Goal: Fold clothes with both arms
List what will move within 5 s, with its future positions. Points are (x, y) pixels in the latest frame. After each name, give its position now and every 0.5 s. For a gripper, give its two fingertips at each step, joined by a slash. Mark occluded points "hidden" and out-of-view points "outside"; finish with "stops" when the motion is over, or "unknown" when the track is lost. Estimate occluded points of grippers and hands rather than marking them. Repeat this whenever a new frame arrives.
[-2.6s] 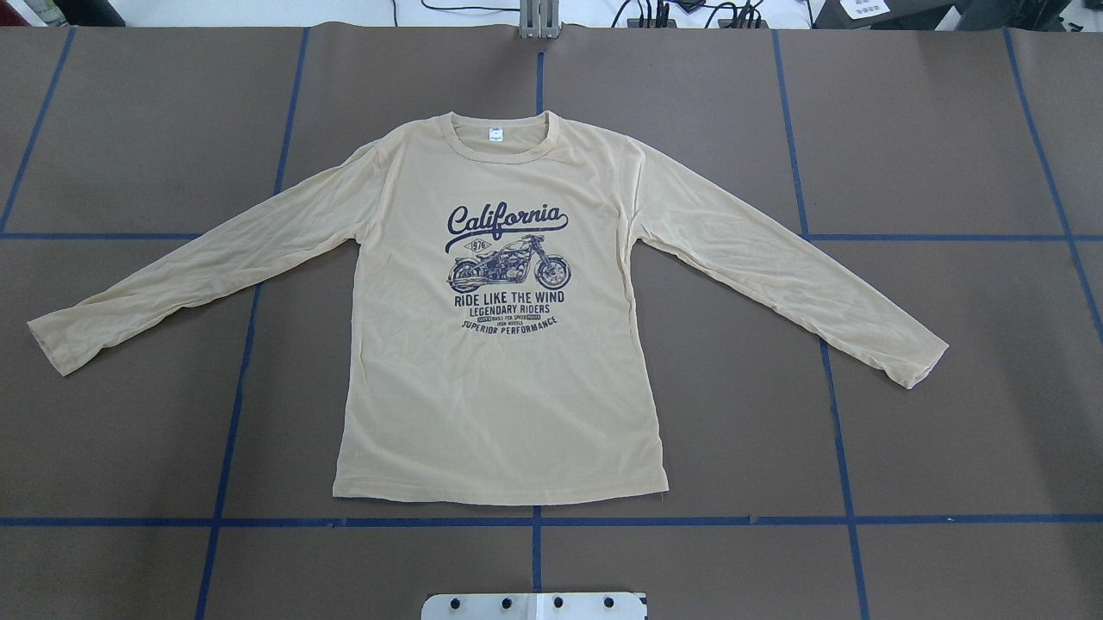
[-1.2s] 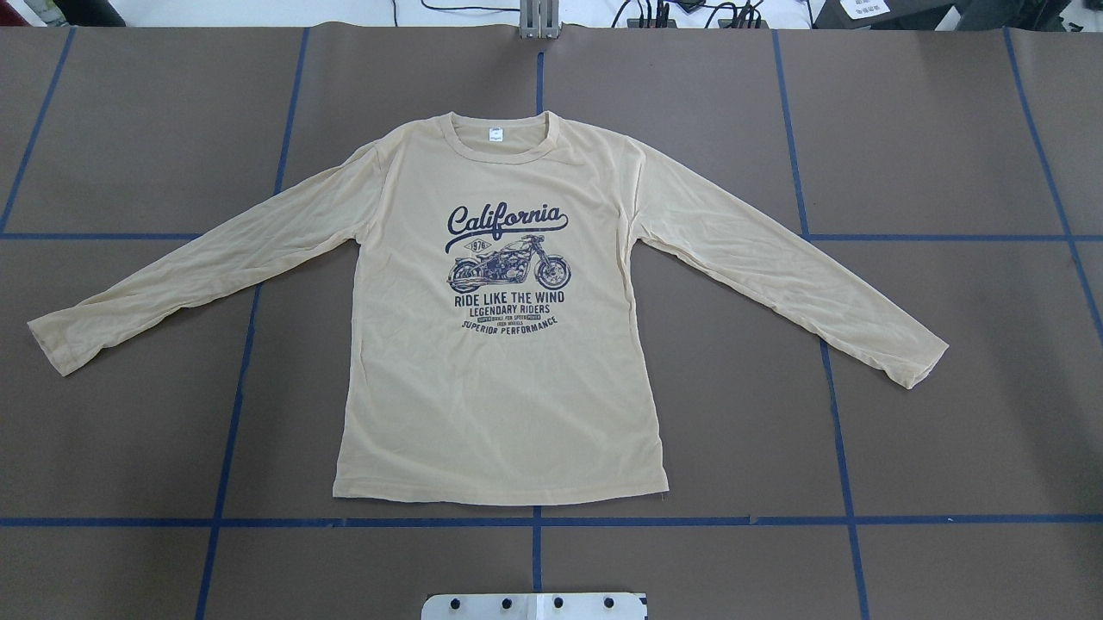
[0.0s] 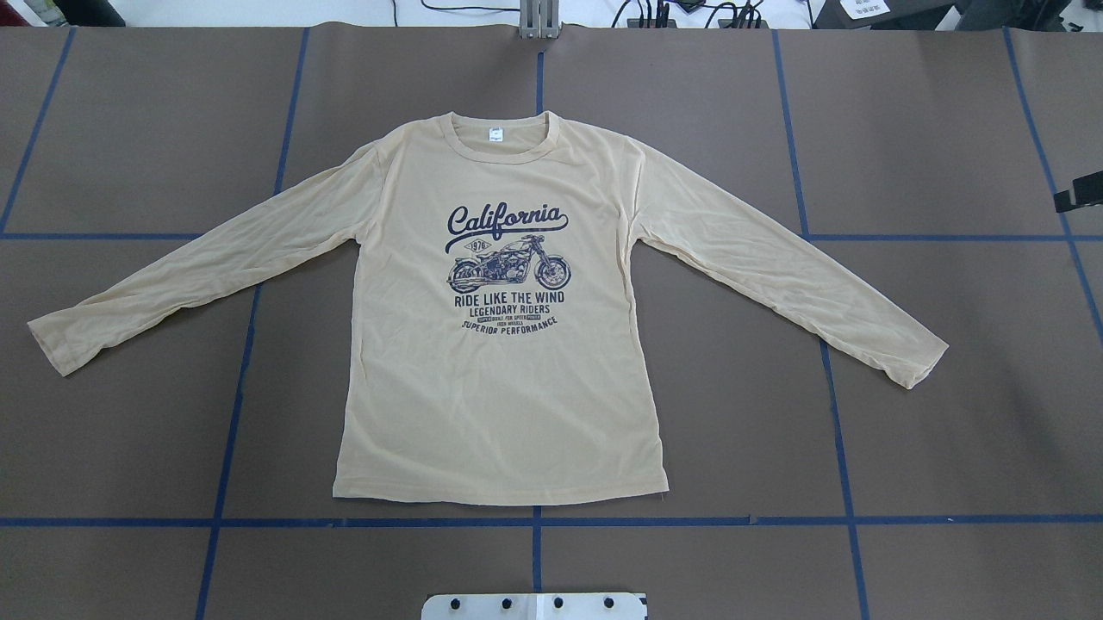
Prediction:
robot's right gripper: (1057, 208)/outside (980, 269)/(1038, 272) (931, 307)/(985, 310) (921, 338)/(966, 337) (929, 346)/(959, 344) (923, 347)/(953, 345) (924, 348)/(952, 346) (936, 346)/(936, 346) (926, 324)/(926, 324) (858, 248)/(858, 248) (718, 163)/(718, 164)

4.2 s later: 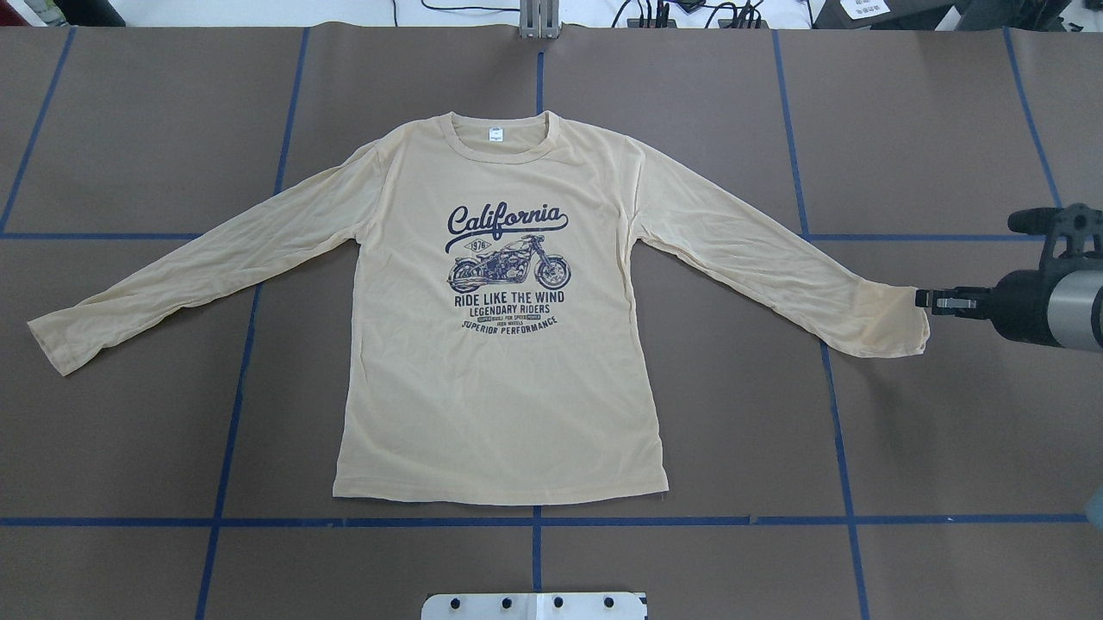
beige long-sleeve shirt: (496, 300) (484, 298) (475, 297) (469, 300) (463, 303) stops
robot's right gripper: (913, 295)/(914, 295) (791, 203)/(791, 203) (652, 139)/(652, 139) (493, 107)/(493, 107) (377, 133)/(377, 133) (333, 132)/(333, 132) (312, 119)/(321, 120) (268, 106)/(340, 115) (339, 84)/(416, 95) (551, 105)/(621, 107) (795, 129)/(863, 117)

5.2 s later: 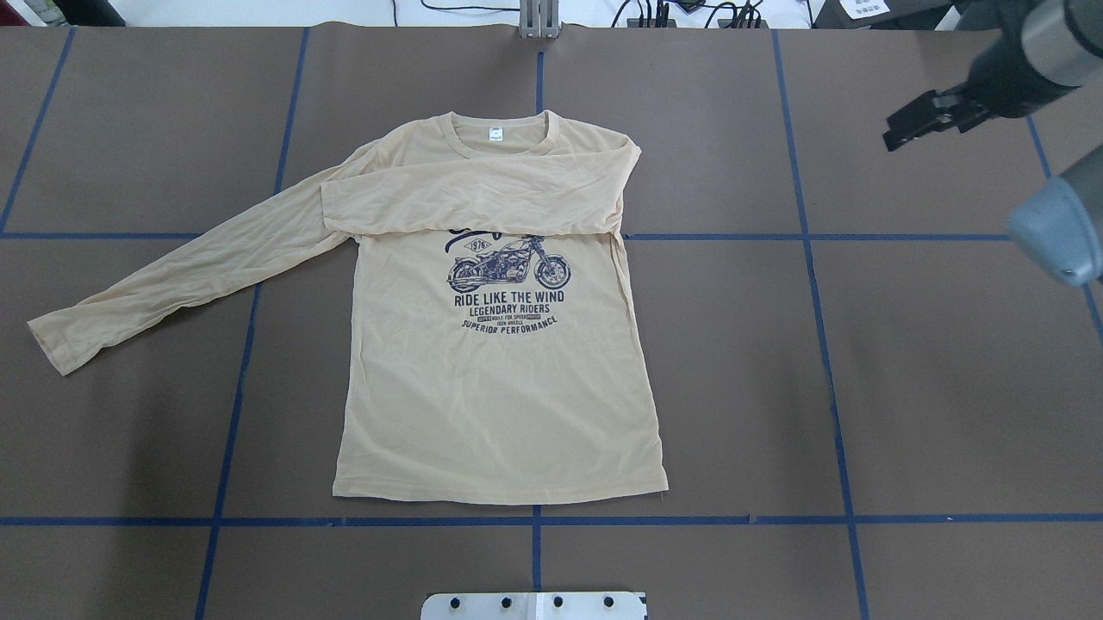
robot's left gripper: outside outside outside/(7, 309) (6, 297)/(47, 324) (25, 306)/(58, 329) (35, 311)/(61, 329) (50, 319)/(55, 323) (59, 322)/(59, 322) (86, 281)/(86, 281) (162, 201)/(162, 201) (240, 118)/(241, 119)
robot's right gripper: (897, 146)/(964, 128) (1073, 181)/outside (1087, 184)/outside (1094, 194)/outside outside outside outside outside outside stops

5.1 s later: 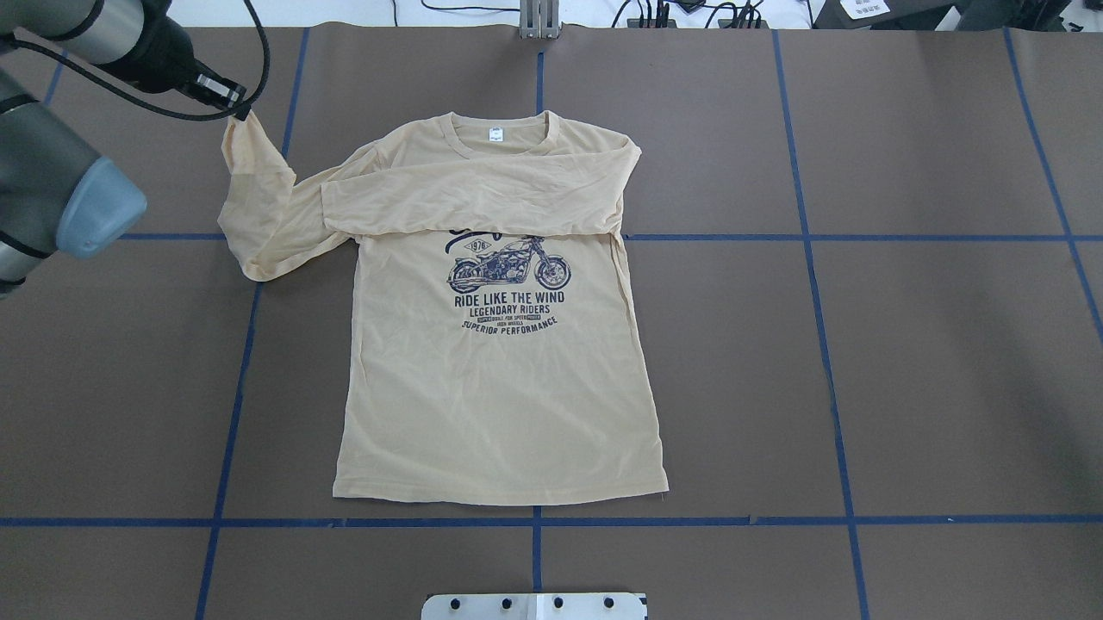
beige long-sleeve shirt: (479, 300) (489, 301) (496, 304) (500, 310) stops
robot's left gripper: (250, 110)/(250, 110) (349, 62)/(349, 62) (485, 53)/(485, 53) (603, 116)/(604, 116) (656, 140)/(656, 140) (635, 134)/(668, 130) (578, 132)/(644, 130) (437, 180)/(501, 191) (313, 240)/(376, 257) (254, 314)/(312, 333) (289, 416)/(348, 426)
robot's right gripper: outside outside outside outside outside outside outside (1048, 203)/outside (893, 252)/(954, 258) (772, 362)/(841, 372) (741, 424)/(814, 434)

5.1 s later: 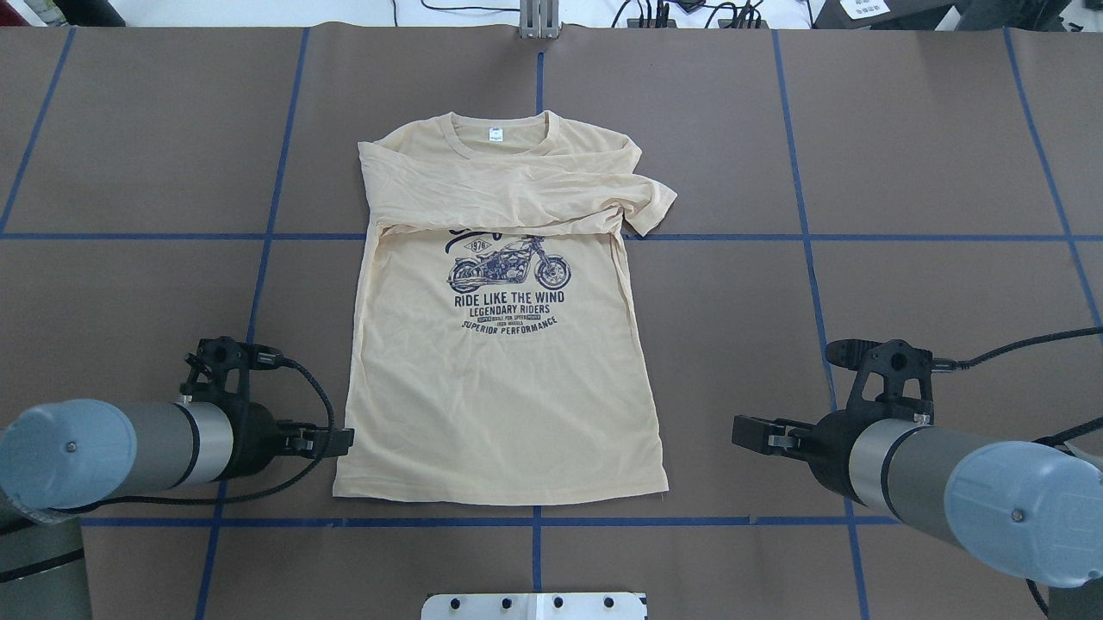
robot's left gripper: (294, 423)/(352, 433) (339, 457)/(380, 462) (343, 462)/(381, 467) (338, 465)/(374, 470) (341, 471)/(373, 476) (343, 479)/(372, 483) (349, 480)/(367, 483) (357, 481)/(358, 481) stops
robot's right gripper: (741, 425)/(814, 434) (739, 426)/(812, 435) (738, 426)/(811, 435) (738, 427)/(810, 436) (738, 428)/(810, 437) (738, 429)/(810, 438) (736, 430)/(809, 438) (723, 435)/(795, 443) (658, 454)/(726, 461) (653, 480)/(707, 484) (636, 481)/(674, 483)

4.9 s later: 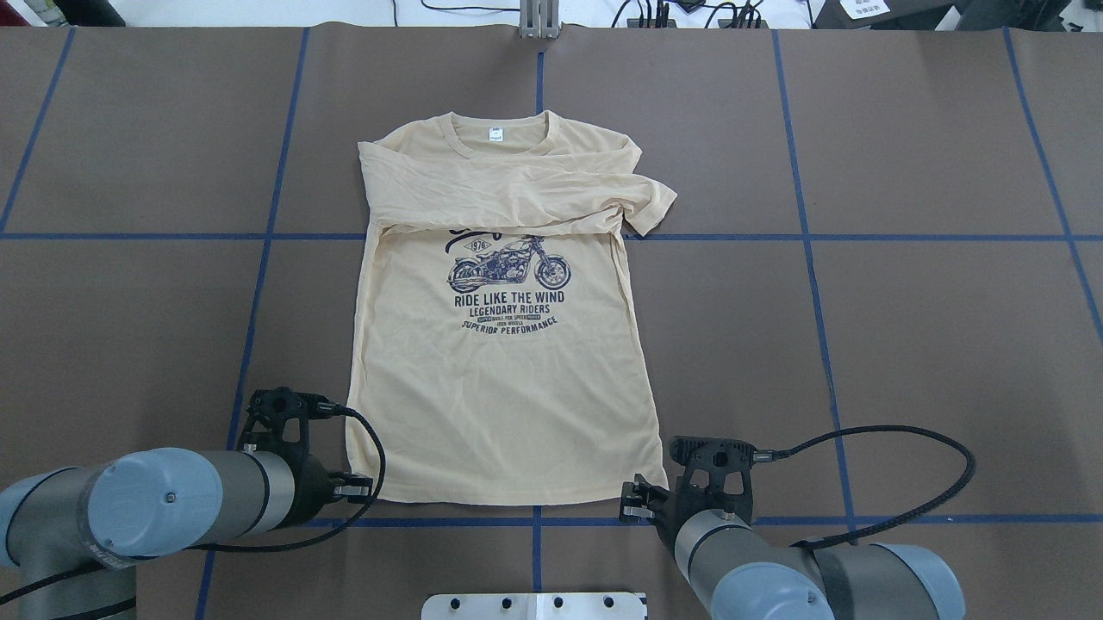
beige long-sleeve shirt: (503, 310) (503, 310) (503, 310) (503, 310) (511, 345) (522, 434) (521, 427) (521, 376) (519, 359) stops
robot's left gripper: (360, 481)/(362, 481) (360, 481)/(362, 481) (360, 481)/(362, 481) (362, 480)/(363, 480) (344, 502)/(346, 503) (320, 602)/(322, 602) (341, 558)/(343, 558) (354, 427)/(356, 427) (371, 342)/(374, 342) (367, 305)/(369, 305) (374, 293)/(376, 293)
robot's right gripper: (638, 482)/(679, 484) (638, 479)/(673, 481) (648, 477)/(659, 477) (654, 472)/(655, 472) (697, 483)/(698, 483) (750, 566)/(751, 566) (723, 500)/(724, 500) (684, 392)/(684, 393) (674, 325)/(675, 325) (663, 279)/(664, 279) (640, 250)/(641, 250)

